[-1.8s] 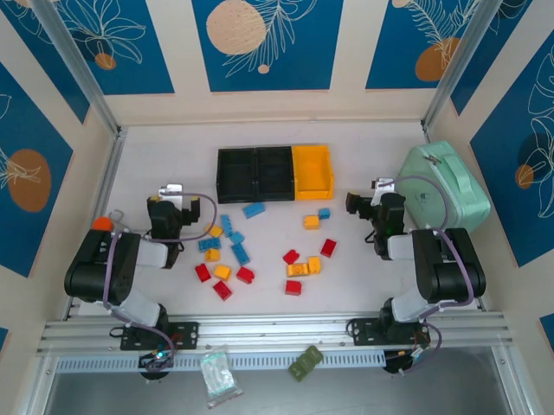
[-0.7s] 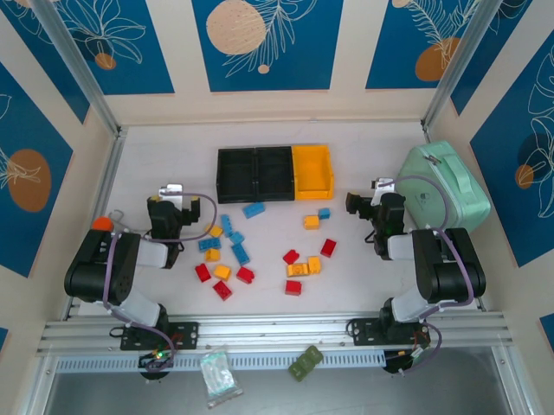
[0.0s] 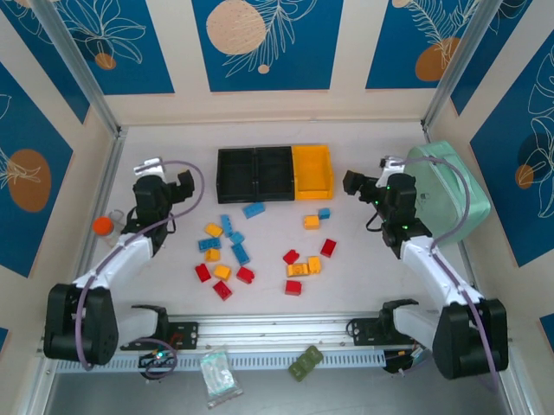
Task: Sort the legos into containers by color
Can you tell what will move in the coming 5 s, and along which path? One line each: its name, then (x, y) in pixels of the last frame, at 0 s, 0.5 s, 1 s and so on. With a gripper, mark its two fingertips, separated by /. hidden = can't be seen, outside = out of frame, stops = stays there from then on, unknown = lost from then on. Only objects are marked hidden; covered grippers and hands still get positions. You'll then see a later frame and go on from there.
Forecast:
small yellow lego brick: (312, 222) (312, 222) (312, 222) (311, 224) (309, 189) (308, 171) (307, 172) (306, 176) hidden (306, 176) (306, 176)
robot's left gripper: (151, 181)/(182, 173) (189, 212)/(209, 203) (209, 244)/(228, 239) (212, 254)/(231, 249) (222, 253)/(241, 249) (233, 249)/(252, 247) (232, 246)/(252, 245) (228, 248)/(248, 246) (220, 248)/(241, 245) (224, 250)/(244, 247) (229, 253)/(248, 250)
robot's right gripper: (353, 173)/(383, 177) (329, 202)/(351, 209) (304, 218)/(327, 219) (306, 221)/(317, 221) (306, 192)/(317, 192) (307, 163)/(318, 164) (307, 167)/(318, 168) (304, 165)/(319, 166) (308, 173)/(325, 174) (316, 207)/(332, 209) (321, 235)/(337, 237)

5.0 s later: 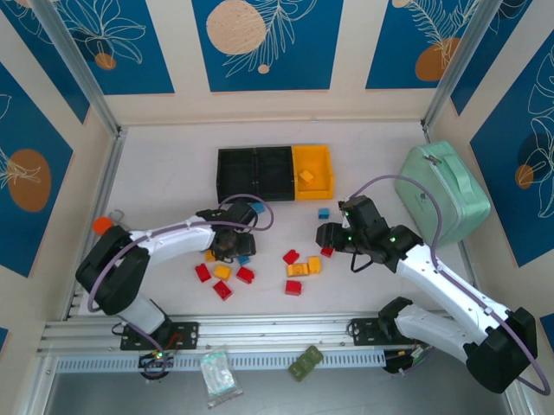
long blue lego brick: (241, 253) (245, 244) (252, 230) (270, 198) (276, 177) (275, 177) stops
robot's left gripper: (229, 253)/(248, 251) (238, 251)/(246, 250) (248, 232)/(255, 230) (269, 196)/(277, 195) (272, 172)/(280, 172) (272, 175)/(279, 175) (268, 175)/(282, 175) (258, 181)/(274, 182) (235, 235)/(252, 239) (238, 262)/(256, 270) (239, 270)/(255, 277)
robot's right gripper: (322, 235)/(337, 237) (319, 239)/(334, 241) (306, 242)/(320, 242) (309, 241)/(323, 241) (314, 243)/(328, 244) (314, 245)/(328, 245) (314, 245)/(328, 246) (313, 245)/(327, 246) (299, 266)/(315, 262) (294, 276)/(310, 270) (295, 278)/(311, 272)

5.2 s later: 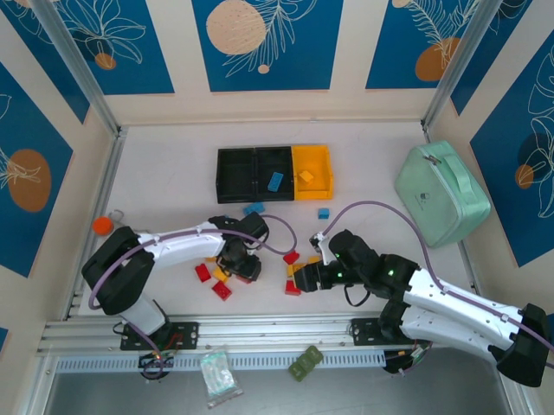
red lego brick: (245, 275) (252, 252) (247, 230) (242, 206) (237, 181) (234, 186) stops
small yellow lego brick: (314, 265) (314, 265) (314, 265) (314, 265) (314, 265) (314, 265) (314, 265) (314, 265) (314, 265) (314, 265) (313, 226)
robot's left gripper: (242, 272)/(252, 276) (247, 245)/(257, 248) (234, 195)/(245, 195) (232, 178)/(242, 179) (231, 178)/(242, 178) (227, 177)/(245, 177) (227, 203)/(245, 204) (234, 249)/(250, 250) (237, 259)/(253, 258) (239, 259)/(254, 259) (243, 256)/(258, 255)
robot's right gripper: (295, 277)/(311, 271) (295, 272)/(310, 267) (297, 263)/(313, 259) (297, 261)/(313, 257) (297, 260)/(313, 257) (298, 259)/(314, 256) (306, 253)/(325, 253) (311, 260)/(332, 260) (309, 257)/(326, 258) (311, 257)/(319, 257) (311, 208)/(319, 209)

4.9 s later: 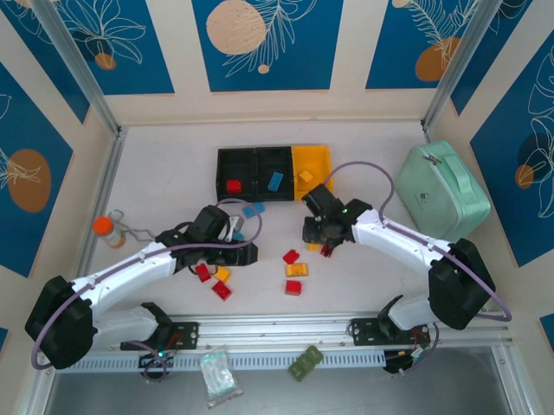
small yellow lego brick: (313, 242) (313, 187) (313, 176) (315, 177) (316, 180) hidden hidden (316, 180) (316, 180) hidden (316, 180)
red lego brick: (328, 248) (328, 248) (328, 248) (328, 248) (328, 248) (327, 247) (324, 244) (321, 241) (298, 220) (252, 191) (236, 175)
robot's left gripper: (241, 257)/(256, 256) (244, 253)/(260, 252) (245, 253)/(260, 252) (245, 254)/(261, 253) (242, 252)/(258, 251) (246, 254)/(262, 254) (251, 257)/(267, 257) (251, 258)/(267, 259) (229, 255)/(246, 253) (201, 258)/(218, 252) (199, 264)/(216, 257)
robot's right gripper: (311, 235)/(319, 235) (310, 182)/(317, 183) (313, 173)/(320, 174) (313, 172)/(325, 173) (309, 172)/(323, 173) (314, 210)/(335, 212) (321, 237)/(340, 241) (324, 245)/(332, 247) (296, 219)/(304, 219) (249, 189)/(257, 188) (233, 174)/(241, 174)

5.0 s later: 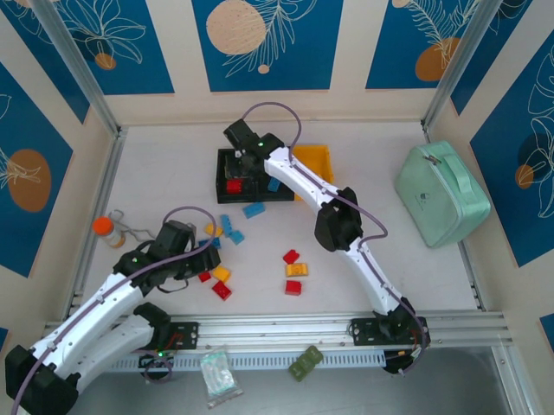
red lego brick: (236, 175) (238, 178) (242, 183) (246, 187) stops
red lego brick: (203, 272) (203, 272) (203, 272) (203, 272) (203, 272) (203, 272) (208, 255) (216, 229) (229, 197) (240, 169) (243, 164)
robot's left gripper: (199, 264)/(216, 258) (200, 267)/(216, 260) (200, 267)/(216, 260) (196, 271)/(214, 263) (191, 269)/(212, 262) (196, 269)/(207, 265) (198, 259)/(206, 256) (214, 214)/(222, 211) (225, 175)/(233, 173) (234, 166)/(242, 164) (229, 172)/(242, 169)
robot's right gripper: (233, 174)/(241, 174) (234, 180)/(244, 179) (232, 178)/(244, 177) (233, 177)/(249, 174) (280, 228)/(296, 225) (301, 242)/(317, 242) (293, 245)/(309, 244) (290, 250)/(305, 249) (291, 251)/(307, 250) stops

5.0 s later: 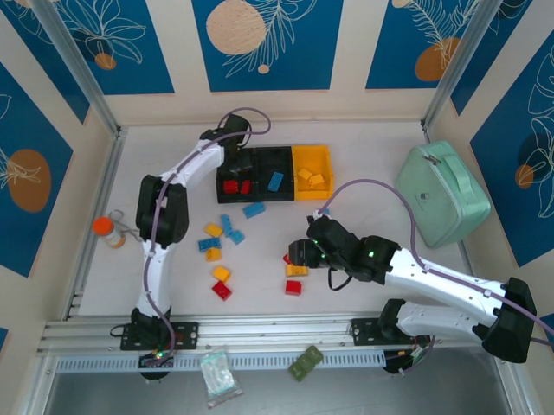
long blue lego brick: (226, 226) (226, 226) (226, 226) (226, 226) (227, 225) (235, 219) (255, 199) (276, 180) (282, 178) stops
robot's left gripper: (230, 169)/(243, 166) (220, 185)/(235, 182) (211, 213)/(227, 210) (219, 221)/(233, 219) (225, 222)/(230, 221) (234, 213)/(238, 213) (260, 188)/(264, 188) (278, 172)/(282, 172) (280, 174)/(288, 174) (273, 179)/(285, 179) (243, 208)/(257, 209)
robot's right gripper: (294, 250)/(310, 249) (293, 251)/(309, 250) (292, 254)/(308, 252) (293, 257)/(309, 255) (294, 257)/(311, 256) (297, 252)/(314, 251) (308, 249)/(325, 250) (314, 252)/(330, 253) (315, 251)/(331, 253) (316, 254)/(332, 255) (308, 258)/(325, 258)

